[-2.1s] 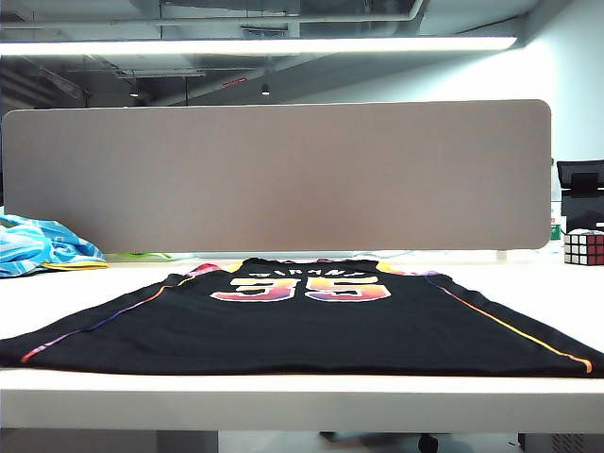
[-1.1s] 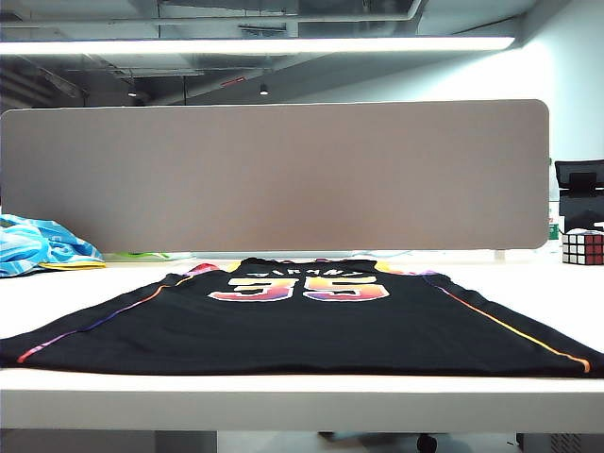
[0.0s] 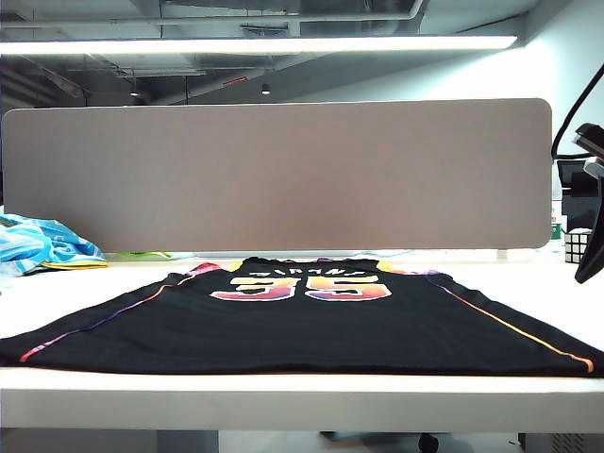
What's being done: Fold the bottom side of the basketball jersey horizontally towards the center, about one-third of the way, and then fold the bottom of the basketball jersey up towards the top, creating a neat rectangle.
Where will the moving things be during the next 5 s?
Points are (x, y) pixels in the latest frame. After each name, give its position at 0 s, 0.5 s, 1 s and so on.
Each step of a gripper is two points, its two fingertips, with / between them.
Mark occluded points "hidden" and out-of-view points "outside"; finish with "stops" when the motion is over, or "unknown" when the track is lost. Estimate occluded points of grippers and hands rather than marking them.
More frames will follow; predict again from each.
black basketball jersey: (304, 321) (304, 321) (304, 321) (304, 321) (304, 321) (304, 323) (302, 325) (305, 286) (307, 278) (303, 293) (302, 298)
robot's left gripper: outside outside/(35, 318) outside/(26, 329) (5, 373)/(45, 338) (21, 374)/(54, 344) (36, 363)/(42, 358) (5, 207)/(11, 201) (42, 145)/(48, 140) (143, 188)/(147, 185) (112, 227)/(160, 212) (58, 301)/(121, 283)
robot's right gripper: (577, 282)/outside (573, 296)/outside (551, 321)/outside (534, 329)/(590, 368) (527, 332)/(575, 369) (548, 362)/(550, 364) outside (595, 172)/(598, 174) (495, 178)/(497, 179) (490, 181)/(535, 190) (516, 251)/(568, 270)

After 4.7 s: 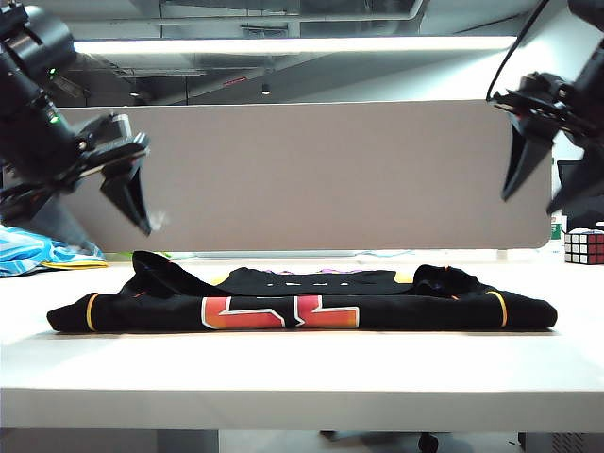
black basketball jersey: (302, 298) (302, 298) (302, 298) (303, 289) (301, 273) (289, 267) (281, 295) stops
robot's left gripper: (94, 254)/(151, 236) (51, 315)/(115, 297) (69, 329)/(130, 311) (110, 332)/(115, 329) (50, 160)/(55, 156) (101, 197)/(107, 195) (73, 162)/(116, 148) (64, 58)/(69, 56) outside outside outside
robot's right gripper: (504, 201)/(551, 214) (517, 281)/(581, 307) (488, 299)/(545, 329) (507, 323)/(510, 325) (554, 187)/(558, 190) (469, 176)/(475, 178) (440, 129)/(478, 140) (501, 59)/(503, 59) (596, 60)/(598, 61) outside outside

